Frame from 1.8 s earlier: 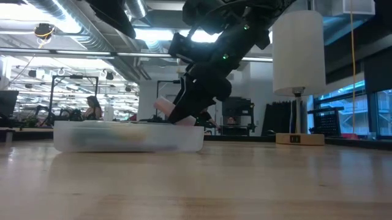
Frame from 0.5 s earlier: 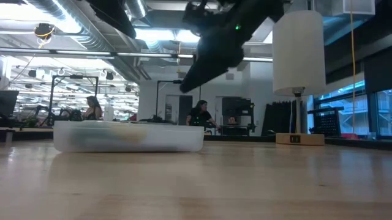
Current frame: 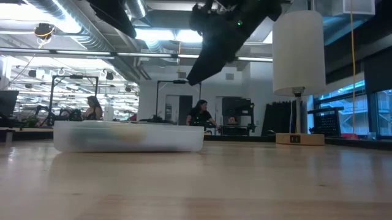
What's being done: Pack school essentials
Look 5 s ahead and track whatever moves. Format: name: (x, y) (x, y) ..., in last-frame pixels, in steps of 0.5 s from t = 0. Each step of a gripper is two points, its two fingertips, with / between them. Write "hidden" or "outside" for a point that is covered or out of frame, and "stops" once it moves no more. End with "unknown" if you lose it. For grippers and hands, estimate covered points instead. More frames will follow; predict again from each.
translucent plastic pencil box: (129, 137) (129, 137) (121, 137) (114, 136) (95, 137) (95, 137) (92, 137) (90, 137) (87, 138) (83, 138) (80, 138)
yellow and green crayon box: (109, 134) (109, 134) (102, 134) (95, 134) (77, 135) (77, 135) (77, 135) (77, 135) (73, 135) (64, 135) (54, 136)
robot's left gripper: (135, 37)/(127, 25) (108, 71)/(93, 71) (88, 112)/(74, 120) (76, 116)/(40, 121) (72, 92)/(10, 85) (43, 101)/outside (30, 123)/outside (31, 145)/outside (17, 154)/outside outside outside
robot's right gripper: (188, 81)/(190, 85) (200, 95)/(202, 96) (200, 100)/(206, 98) (200, 100)/(206, 98) (200, 99)/(205, 98) (199, 98)/(203, 99) (198, 98)/(203, 99) (198, 98)/(203, 99) (191, 93)/(196, 98) (183, 109)/(187, 111) (177, 106)/(185, 101)

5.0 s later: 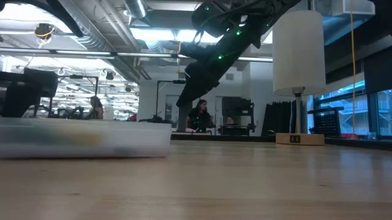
translucent plastic pencil box: (80, 138) (82, 138) (82, 138) (84, 138) (86, 138) (86, 138) (86, 138) (87, 136) (89, 133) (91, 130) (92, 132)
yellow and green crayon box: (54, 136) (58, 136) (58, 136) (62, 136) (66, 136) (66, 136) (66, 136) (69, 133) (73, 130) (78, 126) (85, 128)
robot's left gripper: outside outside outside (5, 157)/outside (10, 157)/outside (9, 158)/outside (9, 158)/outside (10, 158)/outside (3, 157)/outside (44, 125)/outside (37, 127)/outside
robot's right gripper: (177, 106)/(185, 101) (178, 104)/(183, 103) (173, 113)/(174, 113) (175, 114)/(175, 114) (169, 128)/(169, 128) (156, 142)/(156, 142) (152, 142)/(152, 142) (145, 139)/(145, 139) (139, 131)/(139, 131) (137, 126)/(137, 126) (140, 130)/(140, 130)

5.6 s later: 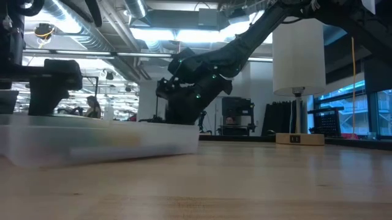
translucent plastic pencil box: (93, 140) (101, 139) (91, 138) (86, 138) (83, 138) (82, 138) (82, 138) (82, 138) (81, 137) (82, 135) (85, 130)
yellow and green crayon box: (97, 135) (99, 135) (88, 135) (77, 134) (66, 134) (62, 134) (62, 134) (62, 134) (63, 134) (62, 132) (60, 128)
robot's left gripper: (27, 147)/outside (42, 151)/outside (51, 150)/outside (52, 148)/outside (53, 148)/outside (52, 149)/outside (52, 149)/outside (52, 149)/outside (52, 149)/outside (52, 149)/outside (65, 138)/outside
robot's right gripper: (151, 142)/(151, 142) (154, 150)/(154, 150) (156, 155)/(156, 155) (158, 159)/(158, 159) (177, 152)/(177, 152) (189, 141)/(190, 141) (185, 147)/(185, 147) (171, 140)/(171, 140) (167, 145)/(167, 145) (158, 142)/(158, 142) (152, 135)/(152, 135)

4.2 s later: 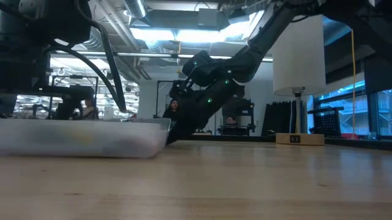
translucent plastic pencil box: (81, 137) (83, 133) (86, 128) (84, 126) (79, 125) (77, 121) (75, 116) (73, 111) (70, 117) (67, 122) (65, 128)
yellow and green crayon box: (64, 134) (61, 130) (59, 126) hidden hidden hidden hidden hidden hidden hidden hidden
robot's left gripper: (52, 149)/outside (55, 147)/outside (63, 133)/outside (36, 134)/outside (34, 127)/outside (33, 116)/outside (28, 91)/outside (30, 70)/outside outside (14, 44)/outside (8, 91)/outside
robot's right gripper: (162, 145)/(162, 145) (153, 136)/(153, 136) (152, 135)/(152, 135) (149, 129)/(149, 129) (145, 123)/(145, 123) (139, 113)/(139, 113) (131, 104)/(131, 104) (125, 98)/(125, 98) (114, 84)/(114, 84) (103, 71)/(103, 71) (101, 95)/(101, 95)

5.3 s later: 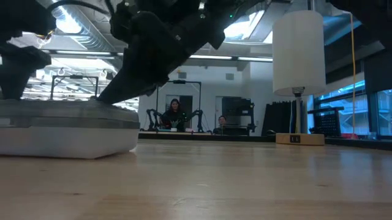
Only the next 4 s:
robot's left gripper: (10, 106)/outside (30, 92)/outside (39, 56)/outside (64, 32)/outside (75, 25)/outside (76, 25)/outside (76, 25)/outside (78, 26)/outside (75, 34)/(51, 7)
robot's right gripper: (102, 111)/(102, 111) (127, 104)/(127, 104) (160, 68)/(160, 68) (203, 40)/(203, 40) (245, 26)/(244, 27) (277, 37)/(277, 37) (288, 59)/(288, 59) (285, 66)/(285, 67) (285, 66)/(285, 67)

